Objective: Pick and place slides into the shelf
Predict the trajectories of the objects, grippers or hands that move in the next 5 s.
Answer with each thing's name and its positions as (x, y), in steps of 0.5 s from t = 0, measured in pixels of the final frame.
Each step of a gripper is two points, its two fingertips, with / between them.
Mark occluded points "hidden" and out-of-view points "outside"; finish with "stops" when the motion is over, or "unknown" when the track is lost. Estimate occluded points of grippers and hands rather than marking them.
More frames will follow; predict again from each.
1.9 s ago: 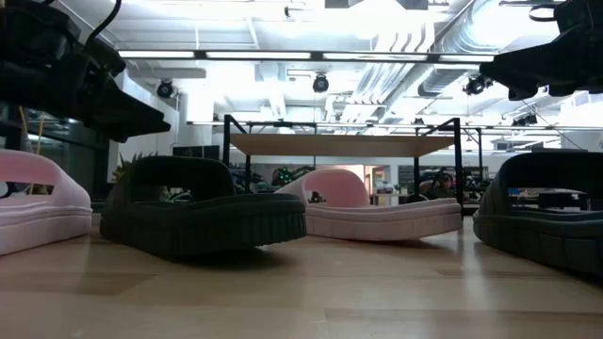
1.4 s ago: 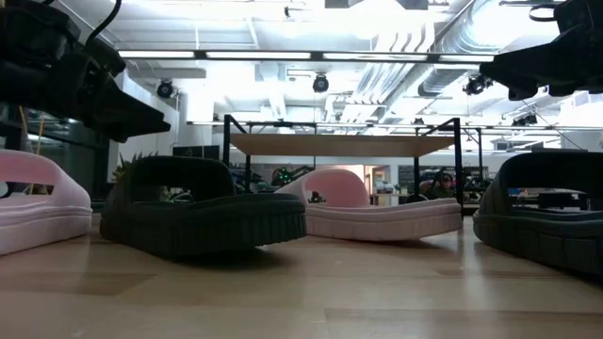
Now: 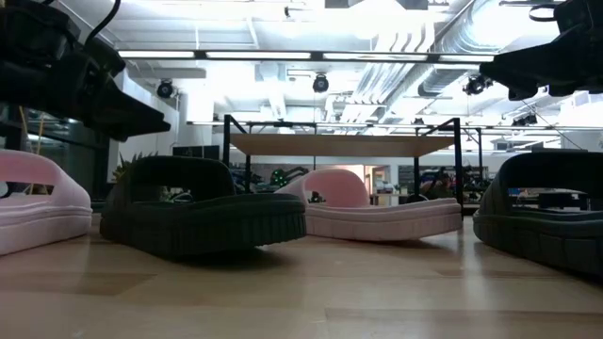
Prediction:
robot's left gripper: (172, 125)/(167, 119) (172, 125)/(167, 118) (174, 116)/(170, 104) (175, 104)/(172, 85) (174, 113)/(170, 92) (173, 113)/(170, 91) (173, 104)/(166, 85) (172, 62)/(159, 37) (172, 41)/(156, 14) (183, 2)/outside outside
robot's right gripper: (492, 63)/(480, 69) (492, 63)/(480, 69) (492, 64)/(480, 68) (492, 63)/(480, 70) (492, 58)/(480, 66) (492, 62)/(480, 70) (492, 60)/(480, 69) (494, 41)/(481, 53) (496, 12)/(483, 26) outside outside

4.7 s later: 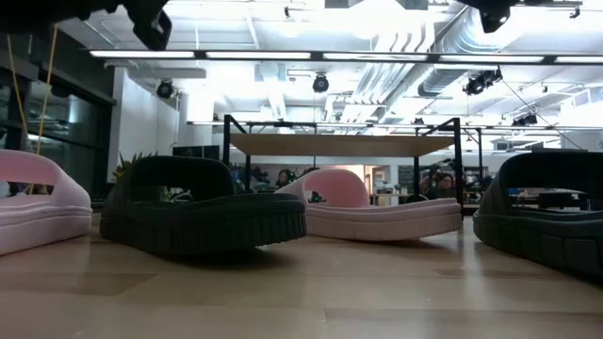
robot's right gripper: outside outside outside (416, 30)/(405, 25) (386, 44)/(379, 36) (372, 32)/(365, 26) (369, 36)/(357, 32) (418, 59)/(402, 57) (482, 57)/(458, 58) (521, 37)/(488, 44) (550, 46)/(497, 49)

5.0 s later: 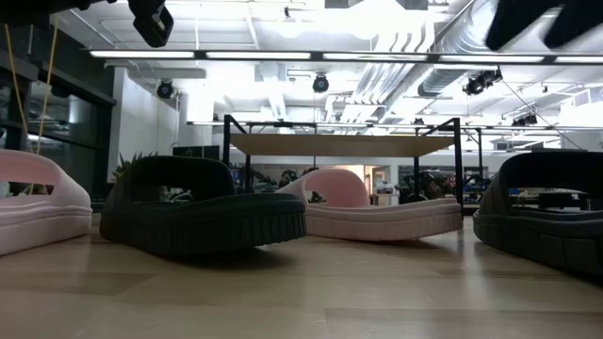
black slide sandal: (570, 215) (570, 215) (570, 215) (572, 216) (572, 216) (571, 216) (567, 216) (565, 217) (566, 217) (566, 216) (564, 204)
robot's right gripper: (550, 46)/(497, 49) outside/(588, 89) outside/(584, 94) outside/(601, 161) (567, 178)/(548, 151) (554, 202)/(540, 174) (534, 189)/(523, 162) (532, 186)/(523, 164) (534, 180)/(533, 178) (535, 179)/(535, 179) (538, 167)/(538, 167)

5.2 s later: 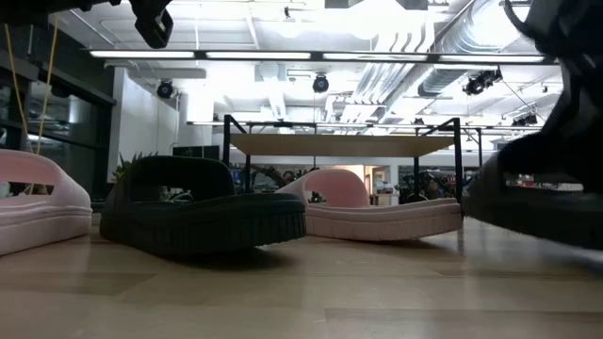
black slide sandal: (562, 197) (539, 125) (516, 80) (491, 48) (464, 20) (450, 14) (458, 23) (458, 34) (438, 48) (421, 66) (410, 82)
robot's right gripper: (533, 158)/(533, 158) (509, 108)/(509, 108) (482, 73)/(482, 73) (459, 42)/(459, 42) (444, 8)/(444, 8) (439, 1)/(439, 1) (430, 16)/(430, 16) (444, 32)/(444, 32) (423, 53)/(423, 53) (399, 68)/(399, 68) (393, 82)/(393, 82)

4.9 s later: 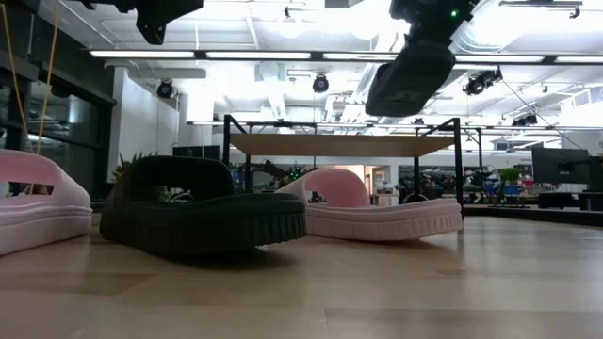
black slide sandal: (410, 80) (411, 92) (415, 98) (412, 111) (415, 114) (415, 116) (413, 118) (417, 118) (420, 122) stops
robot's right gripper: (393, 81)/(393, 81) (396, 92)/(396, 92) (400, 100)/(400, 100) (398, 115)/(398, 115) (401, 118)/(401, 118) (402, 123)/(402, 123) (399, 121)/(399, 121) (406, 126)/(406, 126) stops

